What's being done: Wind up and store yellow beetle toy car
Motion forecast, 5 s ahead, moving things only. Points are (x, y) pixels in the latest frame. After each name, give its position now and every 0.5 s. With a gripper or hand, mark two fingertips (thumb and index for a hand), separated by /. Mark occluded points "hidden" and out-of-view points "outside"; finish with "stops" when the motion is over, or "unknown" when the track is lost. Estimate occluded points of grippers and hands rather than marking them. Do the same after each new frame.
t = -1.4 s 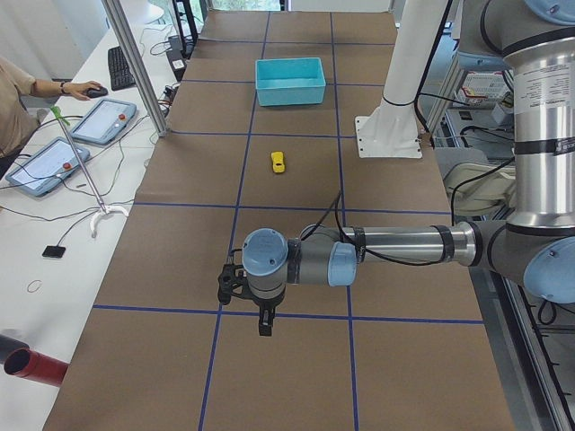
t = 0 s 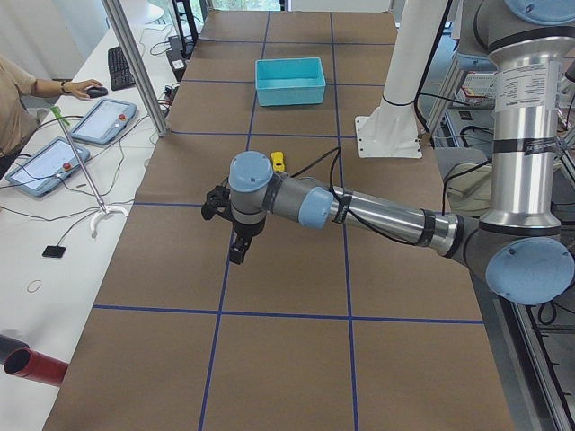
robot's left gripper: (242, 265)/(255, 238) (236, 210)/(255, 192) (260, 165)/(280, 155) (276, 150)/(297, 144) (282, 148)/(304, 147) (279, 145)/(300, 144) (270, 147)/(291, 147) (262, 151)/(282, 151) (264, 153)/(284, 152) stops

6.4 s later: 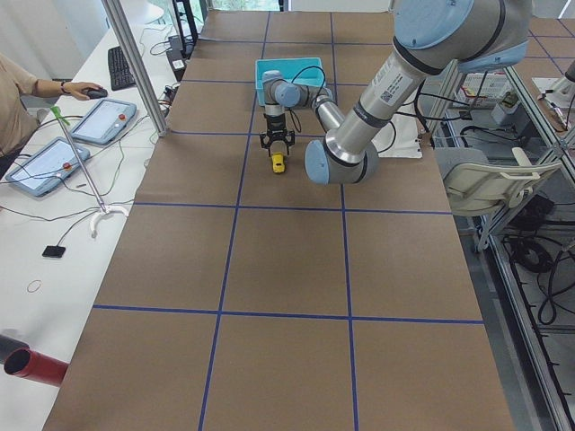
yellow beetle toy car: (278, 162) (274, 163) (270, 163) (266, 165) (269, 176) (268, 184) (267, 192) (266, 197) stops
person's hand: (89, 99)/(102, 90) (89, 99)/(103, 90) (90, 99)/(103, 90) (90, 99)/(103, 90) (90, 99)/(103, 90) (90, 99)/(103, 90) (90, 99)/(103, 90) (90, 99)/(103, 90) (95, 86)/(107, 77) (107, 60)/(115, 50) (106, 60)/(114, 51)
robot's left gripper: (270, 157)/(288, 155) (273, 157)/(284, 156) (264, 151)/(276, 151) (261, 157)/(273, 158) (266, 167)/(278, 168) (264, 181)/(276, 182) (262, 187)/(274, 187) (261, 189)/(273, 190) stops

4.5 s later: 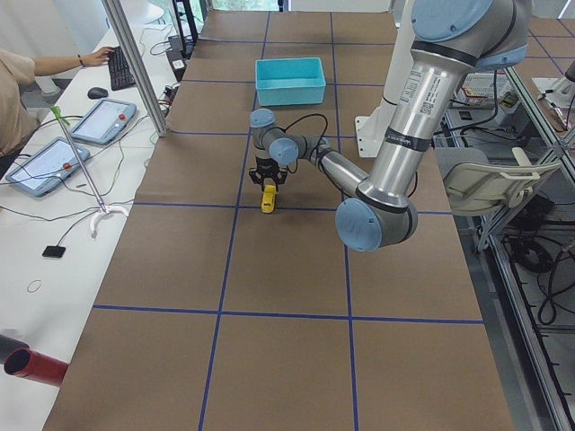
yellow beetle toy car: (269, 198) (268, 200) (268, 203) (268, 211) (269, 216) (270, 220) (272, 224) (273, 226) (274, 228) (274, 231) (274, 235)
person's hand: (107, 60)/(115, 50) (106, 60)/(115, 51) (105, 63)/(113, 54) (94, 87)/(106, 78) (89, 99)/(102, 90) (89, 99)/(102, 90) (89, 99)/(102, 90) (89, 99)/(102, 90) (89, 99)/(102, 90) (91, 93)/(104, 84) (98, 78)/(108, 69)
robot's left gripper: (264, 191)/(276, 191) (264, 192)/(276, 192) (263, 194)/(275, 195) (263, 202)/(275, 203) (265, 210)/(277, 210) (267, 213)/(279, 214) (268, 216)/(280, 217) (269, 218)/(282, 220) (269, 220)/(282, 222) (269, 223)/(281, 224) (269, 226)/(282, 228)

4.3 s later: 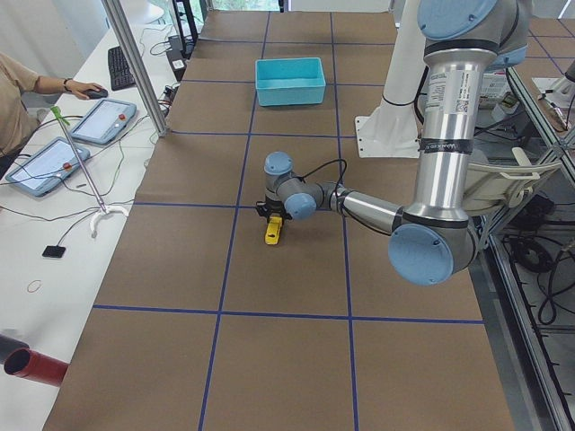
yellow beetle toy car: (274, 230) (274, 234) (274, 238) (274, 241) (274, 244) (281, 217) (288, 187) (294, 160) (300, 138) (305, 116) (306, 111)
person's hand: (89, 99)/(102, 90) (96, 83)/(106, 74) (102, 68)/(110, 59) (107, 57)/(113, 48) (105, 57)/(113, 49) (100, 59)/(108, 50) (94, 60)/(103, 51) (90, 65)/(99, 56) (89, 80)/(100, 71) (89, 95)/(100, 86) (89, 98)/(101, 89)
robot's left gripper: (269, 222)/(282, 224) (269, 225)/(282, 227) (268, 228)/(281, 230) (270, 233)/(283, 235) (269, 235)/(282, 237) (269, 236)/(282, 238) (263, 233)/(287, 237) (263, 233)/(287, 237) (263, 233)/(287, 238) (259, 237)/(284, 240) (237, 246)/(262, 240)

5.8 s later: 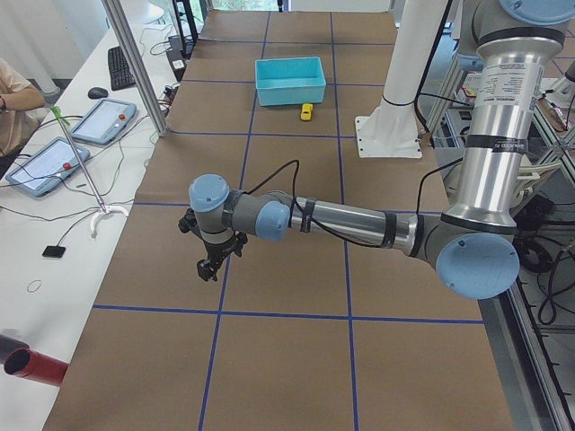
robot's left gripper: (215, 275)/(238, 254) (219, 296)/(235, 268) (234, 320)/(240, 286) (239, 326)/(243, 291) (240, 326)/(244, 292) (244, 330)/(247, 295) stops
robot's right gripper: (284, 15)/(284, 8) (277, 11)/(277, 4) (274, 11)/(272, 5) (266, 25)/(263, 16) (272, 40)/(266, 31) (291, 60)/(278, 55) (310, 85)/(291, 81) (321, 100)/(302, 98) (319, 108)/(300, 106) (315, 110)/(297, 108) (319, 113)/(301, 111)

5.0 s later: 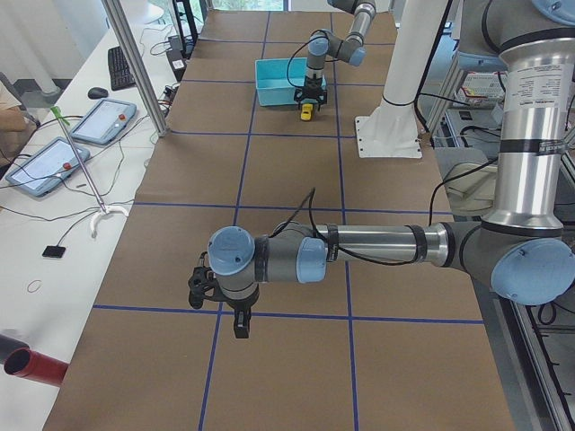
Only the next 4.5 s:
yellow beetle toy car: (306, 111) (307, 111) (306, 109) (288, 88) (287, 83) (291, 83) stops
robot's right gripper: (319, 113)/(301, 111) (320, 114)/(303, 113) (313, 115)/(304, 114) (296, 99)/(287, 97) (294, 71)/(285, 71) (300, 81)/(292, 81) (302, 88)/(293, 89) (301, 81)/(284, 81) (282, 49)/(266, 44) (263, 11)/(258, 2)

